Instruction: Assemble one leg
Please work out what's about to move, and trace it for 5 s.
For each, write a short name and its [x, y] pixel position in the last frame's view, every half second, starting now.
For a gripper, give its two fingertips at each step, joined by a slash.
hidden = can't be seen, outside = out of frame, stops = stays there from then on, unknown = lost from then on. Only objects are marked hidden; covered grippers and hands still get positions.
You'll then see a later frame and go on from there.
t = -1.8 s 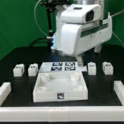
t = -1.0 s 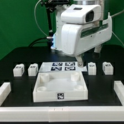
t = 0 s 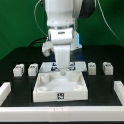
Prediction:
white square tabletop: [60, 86] [60, 86] [60, 88] [64, 90] [68, 92] [83, 95] [92, 96] stops
robot gripper: [63, 75]/[63, 65] [62, 84]/[62, 73] [62, 81]/[62, 76] [65, 81]/[65, 78] [69, 83]/[69, 80] [83, 86]/[82, 83] [91, 88]/[90, 83] [91, 91]/[89, 81] [93, 87]/[93, 76] [96, 75]/[104, 66] [100, 63]/[115, 56]

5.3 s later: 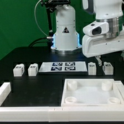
white table leg with tags: [108, 68] [108, 68] [108, 68] [108, 68] [108, 68] [110, 68] [112, 68] [109, 59] [104, 52] [103, 53] [106, 56]
robot gripper: [101, 65]/[123, 61] [105, 65]/[123, 64] [99, 65]/[123, 64] [100, 66]/[123, 66] [102, 68]/[123, 68] [104, 69]/[121, 69] [107, 70]/[117, 69] [103, 60]/[114, 59] [97, 53]/[110, 51] [95, 54]/[110, 51] [97, 56]/[114, 54]

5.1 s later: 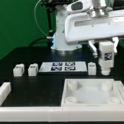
white table leg with tags: [106, 57] [112, 69] [115, 70] [117, 78] [115, 84] [114, 86] [113, 86] [113, 86] [113, 86] [113, 86] [115, 86]
robot gripper: [97, 57]/[115, 54] [103, 69]/[120, 66] [105, 70]/[122, 67] [107, 78]/[123, 75] [105, 83]/[123, 80] [104, 86]/[123, 82] [101, 88]/[123, 83] [101, 88]/[123, 83] [98, 84]/[123, 78] [102, 84]/[123, 76] [105, 83]/[123, 77]

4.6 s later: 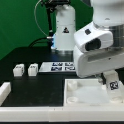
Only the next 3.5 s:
white table leg with tags: [113, 86] [115, 86] [115, 86] [117, 87] [118, 87] [119, 87] [117, 87] [116, 88]
robot gripper: [103, 85]/[123, 76] [106, 83]/[123, 78] [106, 82]/[123, 84] [106, 82]/[123, 85] [105, 81]/[123, 86] [105, 81]/[123, 86] [105, 86]/[123, 84] [106, 87]/[123, 88]

